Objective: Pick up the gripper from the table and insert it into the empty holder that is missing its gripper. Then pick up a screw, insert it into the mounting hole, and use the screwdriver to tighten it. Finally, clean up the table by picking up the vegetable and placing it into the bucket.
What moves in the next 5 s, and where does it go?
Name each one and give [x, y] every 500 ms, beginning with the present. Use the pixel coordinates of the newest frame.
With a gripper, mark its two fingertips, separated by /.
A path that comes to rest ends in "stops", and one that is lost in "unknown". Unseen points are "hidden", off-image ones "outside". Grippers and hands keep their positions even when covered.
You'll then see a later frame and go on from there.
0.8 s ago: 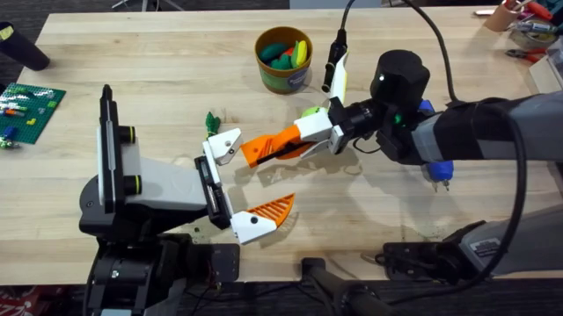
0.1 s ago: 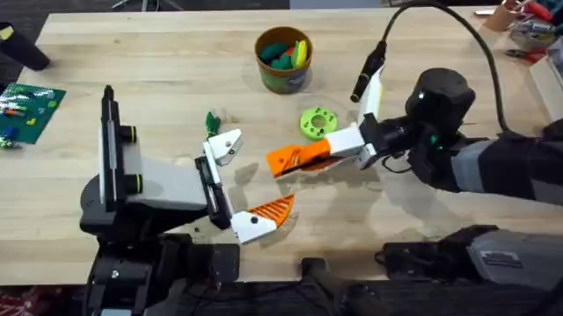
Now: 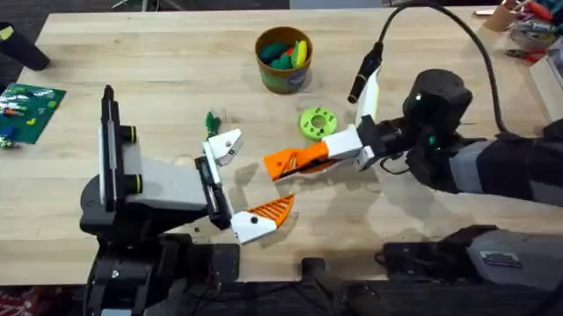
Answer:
orange gripper finger: [289, 162] [273, 159] [259, 157] [255, 154] [250, 152] [244, 146] [241, 141] stops
robot's left gripper: [272, 147]/[293, 194] [272, 147]/[293, 194] [272, 147]/[293, 194] [271, 145]/[293, 192] [271, 145]/[293, 192] [270, 144]/[292, 189] [268, 142]/[292, 187] stops
robot's right gripper: [299, 162]/[299, 162] [283, 158]/[283, 158] [270, 152]/[270, 152] [260, 156]/[260, 156] [259, 149]/[259, 149] [252, 142]/[252, 142] [247, 138]/[247, 138] [242, 138]/[242, 138] stops

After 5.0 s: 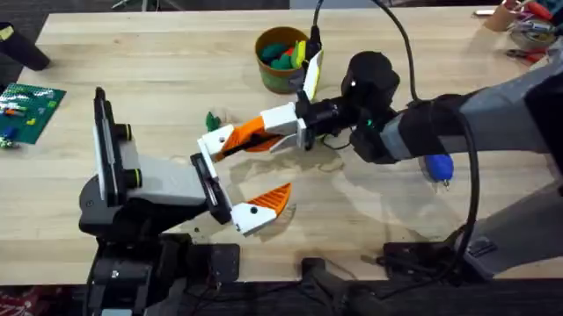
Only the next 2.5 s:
robot's right gripper: [243, 138]/[243, 138] [243, 137]/[243, 137] [243, 137]/[243, 137] [241, 135]/[243, 139] [235, 115]/[246, 141] [263, 95]/[274, 120]

